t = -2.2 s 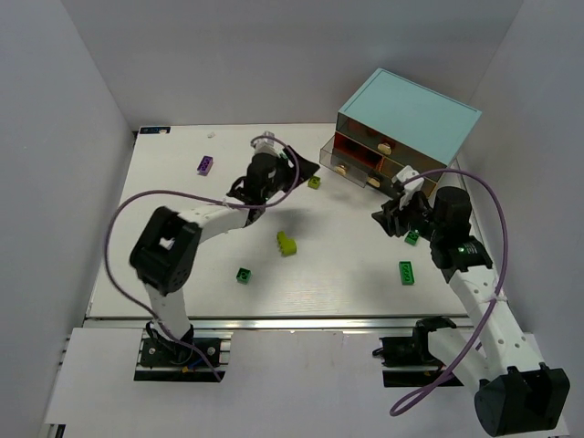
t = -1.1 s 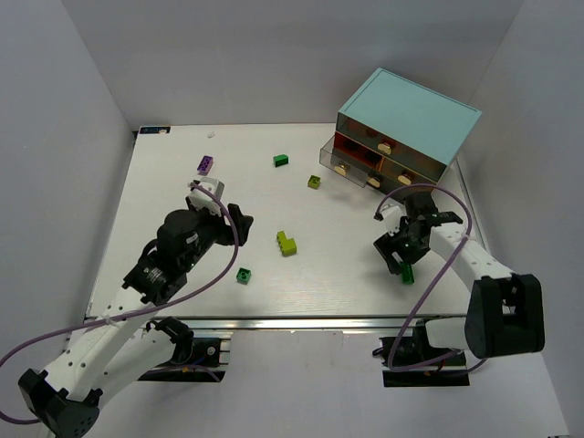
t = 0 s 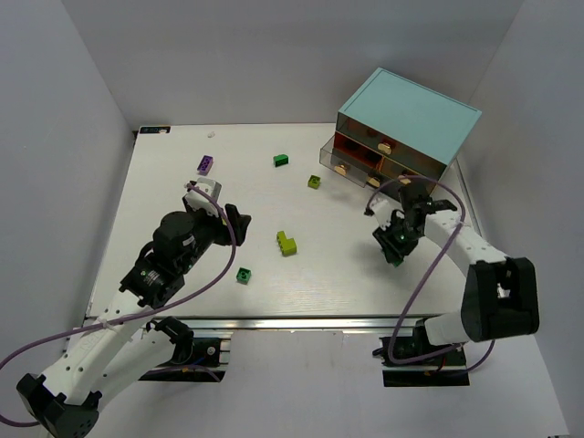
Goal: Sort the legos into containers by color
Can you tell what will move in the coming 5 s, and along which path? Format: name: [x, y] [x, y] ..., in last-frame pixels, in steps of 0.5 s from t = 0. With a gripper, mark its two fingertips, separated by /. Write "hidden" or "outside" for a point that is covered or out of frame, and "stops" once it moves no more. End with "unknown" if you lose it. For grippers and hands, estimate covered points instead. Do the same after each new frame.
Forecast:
long green lego brick: [395, 257] hidden hidden hidden [349, 159] stops
robot's right gripper: [387, 259]/[393, 253] [355, 164]/[362, 155] [349, 154]/[355, 146] [348, 154]/[362, 139] [364, 185]/[364, 185] [385, 240]/[407, 223] [404, 235]/[428, 231] [406, 231]/[428, 230] [405, 234]/[425, 234] [407, 234]/[411, 234] [398, 236]/[413, 230]

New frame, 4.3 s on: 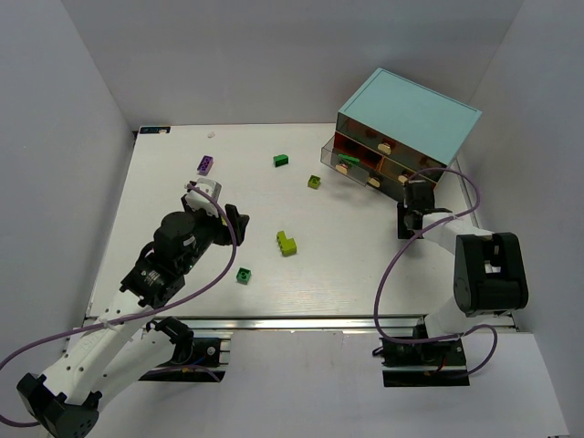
medium green lego brick: hidden hidden hidden hidden hidden hidden [367, 172] hidden hidden hidden [346, 146]
robot's left gripper: [221, 209]/[248, 216] [222, 213]/[249, 219] [220, 215]/[248, 223] [220, 214]/[247, 222] [222, 214]/[249, 223] [223, 214]/[250, 224] [223, 215]/[249, 224] [225, 221]/[251, 230] [225, 222]/[251, 231] [227, 224]/[252, 232] [229, 235]/[254, 241]
robot's right gripper: [406, 234]/[416, 234] [406, 239]/[411, 237] [389, 240]/[401, 224] [410, 237]/[399, 211] [412, 235]/[398, 212] [412, 234]/[400, 216] [397, 230]/[393, 221] [352, 142]/[359, 132] [347, 145]/[354, 137] [345, 142]/[353, 133] [347, 205]/[350, 201]

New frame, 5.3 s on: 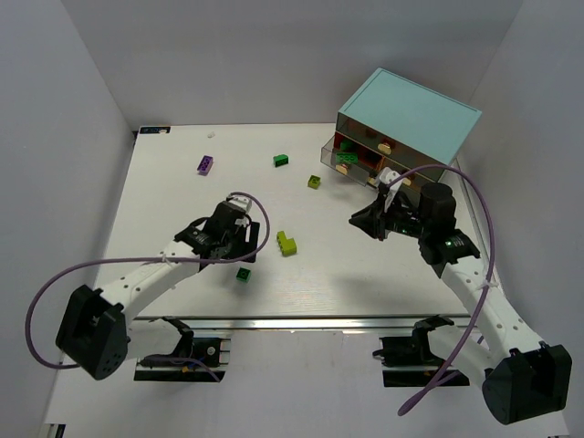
square green lego brick: [244, 276] [244, 276] [243, 274] hidden hidden hidden [355, 152] stops
robot's left gripper: [228, 250]/[254, 254] [231, 268]/[256, 273] [241, 271]/[251, 274] [309, 172]/[319, 174] [340, 148]/[349, 150] [342, 129]/[353, 130] [338, 134]/[347, 135] [264, 116]/[289, 111] [266, 151]/[288, 152] [272, 151]/[292, 157] [274, 155]/[289, 162]
robot's right gripper: [349, 219]/[351, 216] [351, 220]/[353, 216] [352, 219]/[355, 215] [373, 202]/[373, 202] [376, 200]/[376, 200] [376, 199]/[376, 199] [376, 199]/[376, 199] stops

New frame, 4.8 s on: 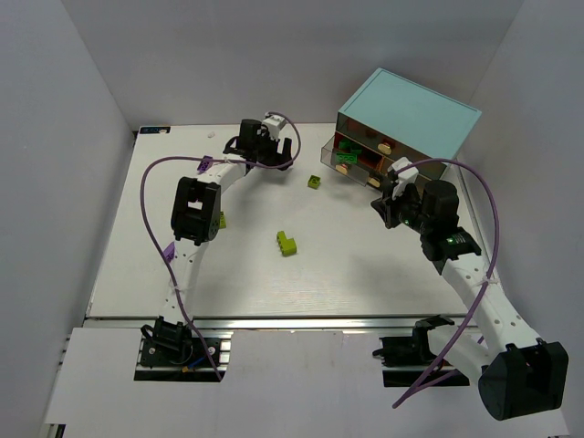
small green lego block: hidden hidden [289, 149] [313, 142] [339, 139] [342, 153] [340, 153] [335, 156] hidden hidden hidden
clear drawer with gold handle: [347, 162] [347, 162] [347, 162] [347, 162] [347, 162] [347, 162] [347, 162] [347, 162] [354, 154] [358, 150] [358, 150]
robot's left gripper: [273, 155]/[291, 162] [277, 159]/[284, 161] [279, 168]/[285, 170] [311, 135]/[316, 137] [340, 139]/[345, 140] [338, 134]/[347, 136] [336, 137]/[336, 137] [266, 190]/[285, 198] [243, 210]/[267, 221] stops
robot's right gripper: [372, 202]/[372, 202] [372, 202]/[372, 202] [373, 202]/[373, 202] [377, 200]/[377, 200] [378, 199]/[378, 199] [379, 199]/[379, 199] [373, 206]/[374, 205] [352, 197]/[352, 197] [352, 176]/[352, 176] [366, 156]/[366, 156] [351, 179]/[359, 169]

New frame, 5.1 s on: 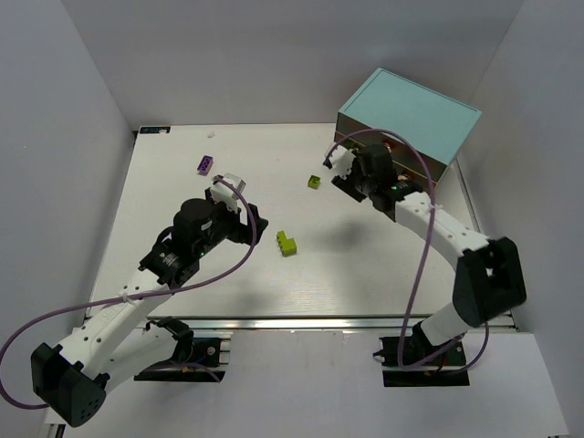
robot's left gripper: [242, 210]/[267, 221] [260, 214]/[281, 228] [300, 219]/[313, 222] [362, 201]/[372, 197] [391, 186]/[399, 181] [392, 186]/[402, 179] [396, 186]/[405, 179] [397, 182]/[405, 175] [398, 178]/[404, 173] [400, 179]/[404, 175] [387, 194]/[390, 191]
robot's right gripper: [352, 186]/[362, 172] [387, 195]/[393, 191] [400, 185]/[402, 184] [413, 180]/[413, 180] [414, 182]/[414, 182] stops

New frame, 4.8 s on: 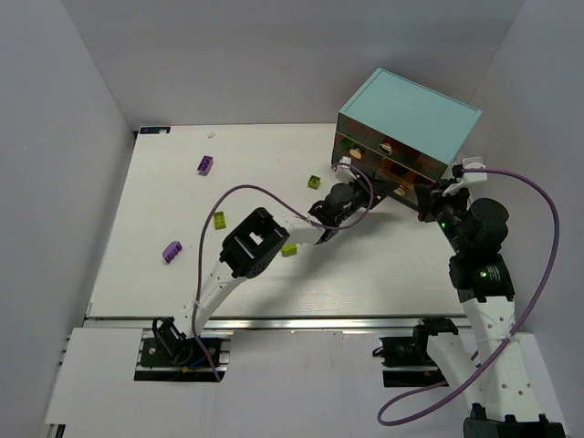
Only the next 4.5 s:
lime L-shaped lego brick: [287, 244] [287, 244] [287, 244] [287, 244] [287, 244] [287, 244] [286, 244] [284, 243] [293, 238] [303, 233]
robot's left gripper: [392, 187]/[396, 184] [376, 200]/[386, 192] [337, 190]/[340, 189] [227, 197]/[254, 198] [196, 212]/[227, 213] [195, 212]/[226, 213] [195, 212]/[226, 213] [199, 212]/[230, 215] [245, 225]/[271, 232] [284, 229]/[303, 232]
robot's right gripper: [417, 184]/[417, 184] [391, 195]/[412, 185] [367, 225]/[376, 207] [315, 234]/[325, 212] [298, 242]/[299, 216] [303, 259]/[293, 236] [295, 259]/[286, 238] [288, 251]/[285, 242] [298, 239]/[296, 227] [305, 246]/[304, 233]

